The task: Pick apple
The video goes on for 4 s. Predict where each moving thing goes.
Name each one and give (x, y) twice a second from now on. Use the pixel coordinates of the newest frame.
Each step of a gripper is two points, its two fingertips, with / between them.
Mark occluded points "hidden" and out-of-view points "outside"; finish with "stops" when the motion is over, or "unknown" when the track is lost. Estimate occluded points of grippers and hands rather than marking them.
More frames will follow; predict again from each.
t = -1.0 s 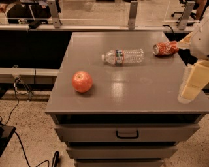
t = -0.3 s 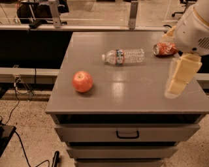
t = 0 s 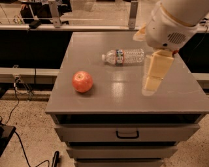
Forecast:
robot gripper with yellow fingers: (148, 93)/(134, 38) (124, 91)/(109, 37) (121, 89)/(106, 38) (114, 89)/(103, 44) (107, 90)/(99, 49) (100, 91)/(93, 52) (93, 93)/(88, 54) (86, 92)/(82, 64) (81, 90)/(78, 71)

